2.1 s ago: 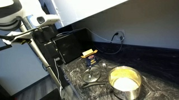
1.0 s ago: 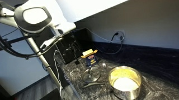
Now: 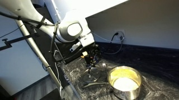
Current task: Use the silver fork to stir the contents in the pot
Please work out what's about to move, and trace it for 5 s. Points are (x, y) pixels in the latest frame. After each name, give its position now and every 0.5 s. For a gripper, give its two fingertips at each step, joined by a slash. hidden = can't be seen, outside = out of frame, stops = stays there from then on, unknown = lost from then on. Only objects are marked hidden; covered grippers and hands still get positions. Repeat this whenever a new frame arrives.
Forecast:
silver fork: (106, 71) (106, 71) (106, 71) (106, 71) (106, 71) (106, 71) (106, 71) (106, 71) (105, 68) (102, 64) (101, 61)
gripper: (95, 66)/(100, 58) (97, 72)/(106, 65) (99, 73)/(109, 69) (100, 72)/(110, 68) (102, 74)/(112, 70) (102, 76)/(112, 72) (104, 77)/(111, 75) (107, 76)/(109, 76) (106, 71)/(107, 71) (102, 63)/(104, 62) (99, 64)/(101, 63)

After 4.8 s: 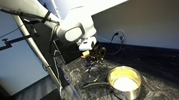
silver fork: (101, 61) (102, 61) (103, 60) (105, 59) (110, 54) (116, 50) (122, 59) (124, 75) (122, 79) (122, 83) (125, 85)
gripper: (100, 63)/(102, 62) (101, 63)/(102, 61) (103, 60)/(104, 58) (104, 60)/(105, 58) (110, 52)/(111, 50) (117, 42)/(117, 40) (122, 50)/(122, 48) (125, 71)/(126, 69) (123, 78)/(125, 76) (124, 81)/(125, 80) (128, 84)/(129, 83)

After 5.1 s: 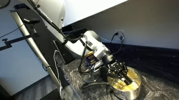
silver fork: (126, 86) (128, 84) (130, 82) (131, 80) (133, 79) (134, 79) (130, 77) (125, 77) (124, 78) (129, 76) (134, 70)
gripper: (129, 84)/(130, 83) (131, 83)/(133, 81) (131, 79)/(133, 78) (129, 77)/(130, 75) (135, 76)/(136, 74) (136, 77)/(138, 75) (132, 74)/(133, 73) (127, 74)/(128, 73) (127, 75)/(128, 74) (131, 73)/(133, 71) (136, 67)/(137, 65)

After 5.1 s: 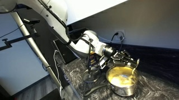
silver fork: (134, 70) (134, 64) (134, 58) (124, 61) (111, 65) (99, 64) (100, 64) (103, 66) (104, 68) (103, 70) (103, 70)
gripper: (136, 67)/(137, 65) (132, 63)/(133, 61) (133, 51)/(135, 49) (125, 64)/(128, 61) (109, 65)/(110, 63) (99, 65)/(101, 64) (105, 59)/(107, 57) (103, 66)/(105, 64) (104, 68)/(106, 67) (102, 71)/(108, 67) (98, 65)/(107, 58)

